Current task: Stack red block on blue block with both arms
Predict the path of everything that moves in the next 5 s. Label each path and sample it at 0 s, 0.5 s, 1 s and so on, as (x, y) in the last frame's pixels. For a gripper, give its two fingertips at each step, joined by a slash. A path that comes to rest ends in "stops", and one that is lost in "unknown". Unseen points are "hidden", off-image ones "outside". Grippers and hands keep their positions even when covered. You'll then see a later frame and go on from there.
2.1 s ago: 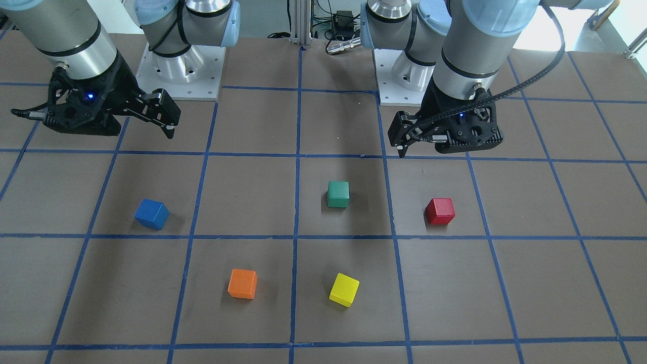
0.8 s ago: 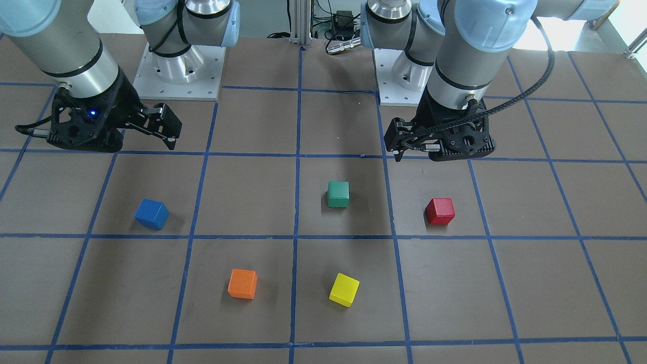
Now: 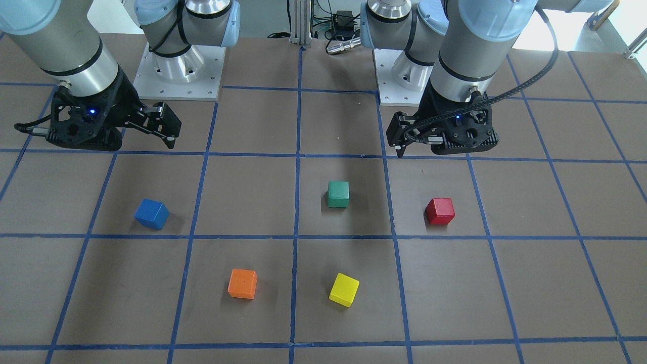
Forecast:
red block: (440, 211) (440, 211) (440, 211) (440, 211) (440, 211) (440, 211) (440, 211) (440, 211) (441, 214) (443, 217) (425, 217)
robot's left gripper: (446, 149)/(401, 154) (447, 152)/(403, 157) (455, 154)/(411, 160) (468, 159)/(426, 165) (482, 177)/(444, 182) (469, 194)/(433, 194) (470, 200)/(436, 199) (463, 208)/(430, 206) (455, 212)/(429, 210) (455, 216)/(436, 215) (443, 219)/(421, 217)

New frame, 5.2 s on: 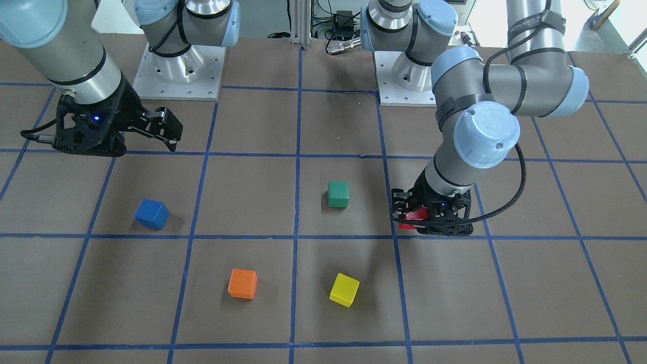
red block: (413, 216) (367, 216) (320, 216) (295, 216) (290, 219) stops
robot's left gripper: (424, 216)/(401, 215) (367, 207)/(345, 206) (324, 209)/(303, 208) (304, 214)/(283, 213) (303, 216)/(282, 216) (316, 212)/(279, 211) (356, 207)/(316, 209) (428, 186)/(383, 188) (478, 176)/(431, 175) (491, 174)/(444, 174) (493, 173)/(446, 173)
robot's right gripper: (173, 147)/(125, 145) (172, 148)/(125, 145) (172, 147)/(124, 144) (172, 146)/(124, 144) (162, 146)/(112, 144) (157, 145)/(106, 143) (169, 147)/(121, 143) (175, 151)/(128, 145) (196, 165)/(151, 157) (232, 179)/(190, 170) (261, 202)/(223, 189)

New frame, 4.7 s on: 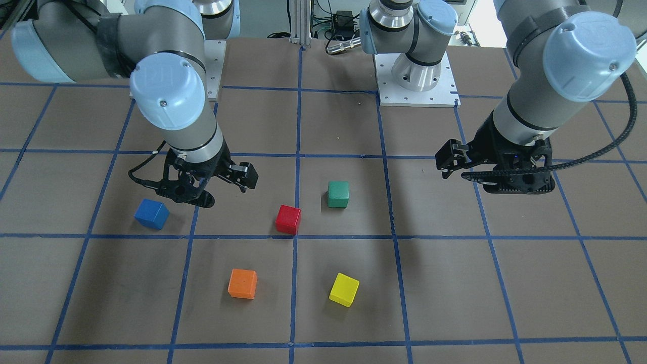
red block: (288, 219) (288, 219) (288, 219) (288, 219) (288, 219) (288, 220) (287, 221) (275, 220) (263, 218) (226, 217) (182, 215)
robot's right gripper: (243, 187)/(202, 176) (269, 207)/(232, 194) (291, 222)/(257, 207) (302, 225)/(269, 211) (304, 226)/(272, 212) (305, 222)/(273, 208) (299, 218)/(277, 209) (297, 217)/(278, 209) (282, 212)/(261, 205) (228, 210)/(205, 203) (186, 211)/(162, 203)

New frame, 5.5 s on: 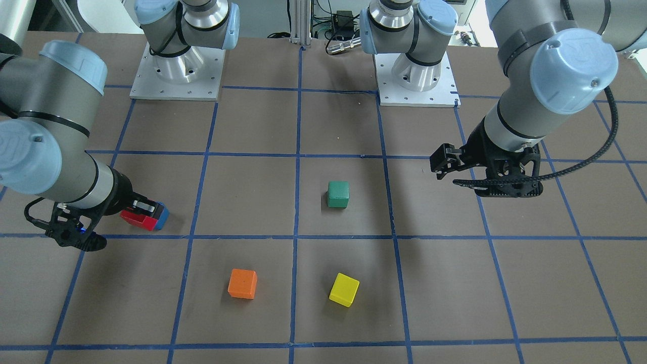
robot's left gripper: (485, 175)/(440, 175) (481, 178)/(437, 178) (480, 178)/(436, 178) (480, 178)/(436, 178) (479, 178)/(435, 178) (479, 178)/(435, 178) (478, 178)/(435, 178) (478, 178)/(434, 178) (480, 177)/(435, 177) (477, 166)/(432, 170) (445, 155)/(400, 158)
robot's right gripper: (157, 212)/(134, 204) (154, 207)/(133, 198) (153, 208)/(132, 200) (154, 209)/(133, 201) (158, 207)/(137, 199) (154, 206)/(133, 199) (156, 205)/(135, 198) (159, 206)/(130, 197) (152, 206)/(115, 194) (150, 197)/(106, 185) (160, 166)/(112, 157)

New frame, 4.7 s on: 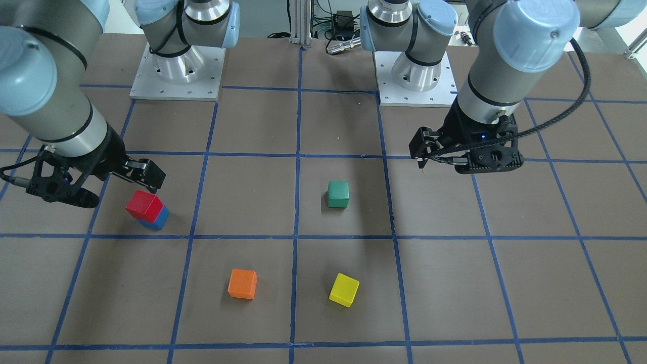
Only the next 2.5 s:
robot's left gripper: (467, 161)/(422, 164) (438, 155)/(393, 156) (439, 151)/(393, 149) (445, 140)/(398, 139) stops
robot's right gripper: (155, 188)/(109, 177) (165, 160)/(115, 151) (172, 155)/(123, 147) stops

